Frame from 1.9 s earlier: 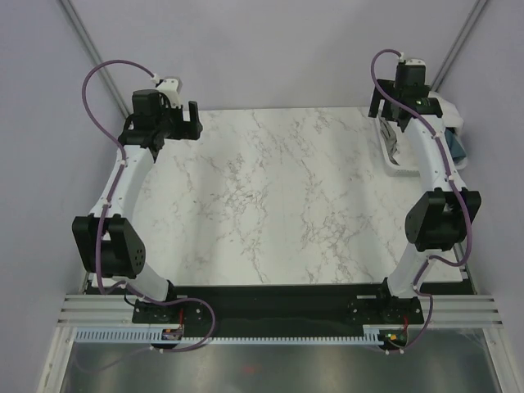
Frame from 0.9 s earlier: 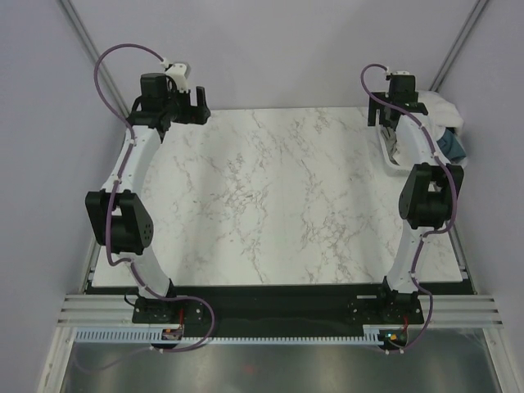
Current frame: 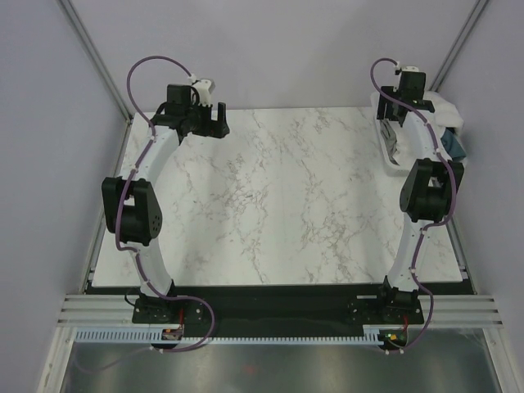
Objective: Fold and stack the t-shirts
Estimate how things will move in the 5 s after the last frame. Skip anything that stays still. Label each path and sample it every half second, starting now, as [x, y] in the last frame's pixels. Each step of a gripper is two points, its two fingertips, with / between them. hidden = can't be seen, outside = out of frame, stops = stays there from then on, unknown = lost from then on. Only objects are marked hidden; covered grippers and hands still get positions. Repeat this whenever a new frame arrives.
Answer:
white t-shirt: [421, 125] [421, 125] [421, 125] [421, 125] [421, 125] [421, 124] [412, 86] [338, 101] [305, 149] [284, 183] [284, 183]
robot's left gripper: [206, 126]/[229, 131] [209, 128]/[231, 133] [210, 129]/[233, 134] [214, 132]/[237, 137] [215, 132]/[238, 138] [217, 134]/[240, 139] [210, 131]/[233, 138] [183, 130]/[212, 136] [194, 162]/[220, 170] [201, 182]/[224, 188] [205, 181]/[224, 187]
robot's right gripper: [381, 115]/[402, 116] [377, 124]/[398, 124] [383, 117]/[400, 118] [388, 119]/[397, 119] [391, 115]/[404, 115] [398, 114]/[398, 114] [429, 56]/[429, 56] [346, 54]/[346, 54] [316, 132]/[334, 121] [275, 188]/[284, 174] [257, 166]/[266, 154]

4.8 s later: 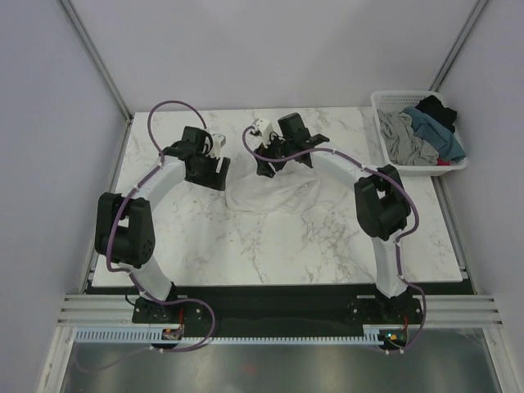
white t-shirt: [284, 183] [284, 183] [284, 183] [284, 183] [276, 185] [266, 187] [242, 191] [235, 199] [237, 200] [237, 199] [241, 189]
robot's left gripper: [204, 183]/[224, 188] [217, 169]/[234, 174] [223, 162]/[240, 167] [226, 154]/[243, 159] [233, 156]/[246, 160] [244, 160]/[244, 160] [191, 126]/[191, 126] [186, 156]/[200, 156] [184, 165]/[196, 165] [184, 172]/[197, 171] [182, 168]/[195, 168]
robot's right gripper: [258, 173]/[266, 161] [270, 151]/[281, 141] [272, 162]/[282, 154] [278, 166]/[278, 166] [262, 177]/[262, 177] [265, 188]/[265, 188] [273, 200]/[273, 200] [275, 186]/[286, 175] [266, 177]/[275, 171] [263, 172]/[266, 170] [269, 141]/[269, 141]

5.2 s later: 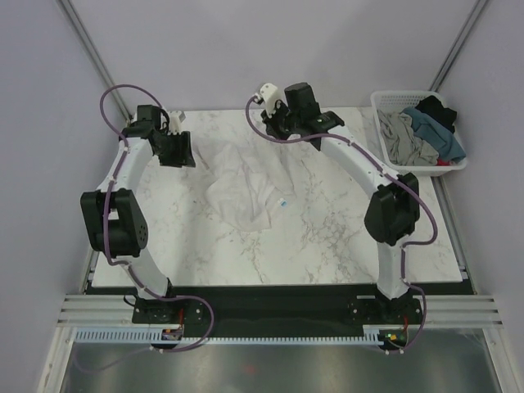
white t-shirt: [245, 180] [243, 183] [241, 185] [253, 177] [265, 161] stops
robot's left gripper: [182, 165]/[195, 165] [180, 168]/[194, 168] [183, 174]/[196, 174] [194, 181]/[204, 179] [200, 182]/[210, 180] [200, 178]/[211, 177] [200, 179]/[211, 179] [200, 182]/[210, 181] [200, 181]/[210, 181] [200, 181]/[210, 180] [194, 163]/[206, 162]
robot's right gripper: [266, 132]/[266, 132] [268, 185]/[279, 168] [257, 208]/[267, 198] [271, 195]/[282, 188] [293, 155]/[307, 149] [286, 156]/[296, 147] [272, 174]/[281, 165] [266, 169]/[274, 160] [267, 169]/[273, 163] [272, 169]/[274, 167] [276, 147]/[276, 147]

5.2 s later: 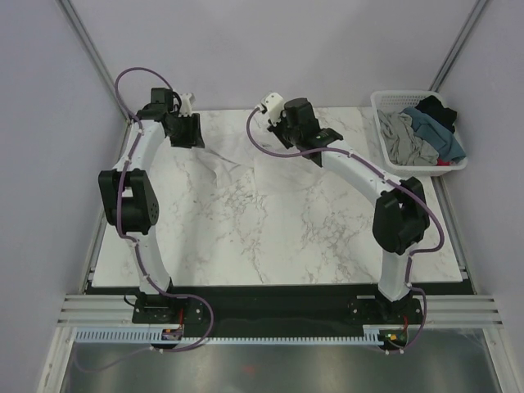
white t-shirt: [264, 160] [264, 160] [264, 160] [263, 159] [262, 158] [263, 147] [270, 163] [273, 165] [265, 165] [258, 177] [258, 177]
robot's left gripper: [192, 146]/[204, 146] [176, 137]/[188, 136] [180, 149]/[191, 149] [191, 142]/[193, 142] [197, 138]/[197, 138] [174, 100]/[174, 100] [172, 133]/[172, 133] [184, 136]/[184, 136] [187, 167]/[193, 168] [182, 180]/[198, 177] [178, 191]/[190, 187]
robot's right gripper: [282, 131]/[282, 131] [289, 134]/[289, 134] [289, 134]/[289, 134] [291, 134]/[291, 134] [294, 138]/[294, 138] [339, 109]/[339, 109] [364, 95]/[364, 95] [330, 105]/[330, 105] [334, 123]/[334, 123] [325, 137]/[325, 137] [324, 138]/[324, 138]

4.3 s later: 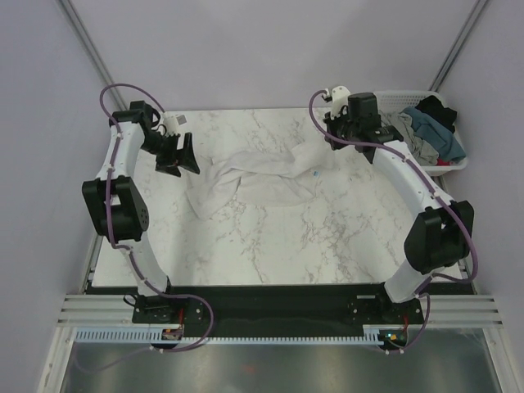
white t-shirt: [258, 177] [258, 177] [258, 177] [258, 177] [262, 176] [283, 174] [303, 176] [300, 204] [296, 206] [295, 207] [291, 204]
robot's left gripper: [181, 175]/[199, 172] [179, 190]/[192, 186] [180, 192]/[190, 189] [186, 192]/[192, 190] [191, 191]/[191, 191] [166, 127]/[166, 127] [156, 164]/[180, 180] [190, 173]/[201, 175] [249, 170]/[259, 173] [276, 170]/[284, 176] [288, 184]/[292, 187]
robot's right gripper: [326, 138]/[326, 138] [325, 138]/[325, 138] [324, 138]/[324, 138] [325, 138]/[325, 138] [328, 136]/[328, 136] [376, 94]/[376, 94] [394, 98]/[394, 98] [367, 143]/[367, 143] [364, 146]/[364, 146] [361, 160]/[361, 160] [362, 162]/[362, 162]

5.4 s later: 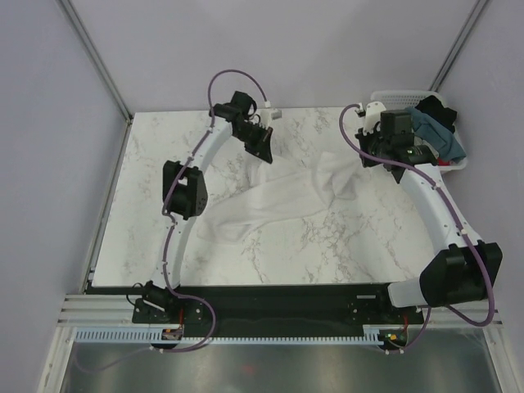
white t-shirt: [280, 193] [274, 150] [282, 171] [282, 173] [282, 172] [267, 159] [278, 139] [299, 140] [307, 181] [292, 206] [284, 192]
robot's left gripper: [271, 161]/[271, 161] [239, 123]/[239, 124] [231, 175]/[239, 178] [229, 178]/[237, 182] [237, 174]/[237, 174] [214, 117]/[214, 117] [193, 99]/[193, 99] [143, 99]/[143, 99] [174, 104]/[174, 104] [209, 141]/[209, 141] [209, 130]/[209, 130]
robot's right gripper: [361, 154]/[361, 154] [364, 121]/[364, 121] [356, 144]/[356, 144] [355, 146]/[355, 146] [356, 145]/[356, 145] [363, 126]/[363, 126] [393, 79]/[393, 79] [461, 55]/[461, 55] [440, 40]/[440, 40] [345, 108]/[345, 108] [336, 110]/[336, 110]

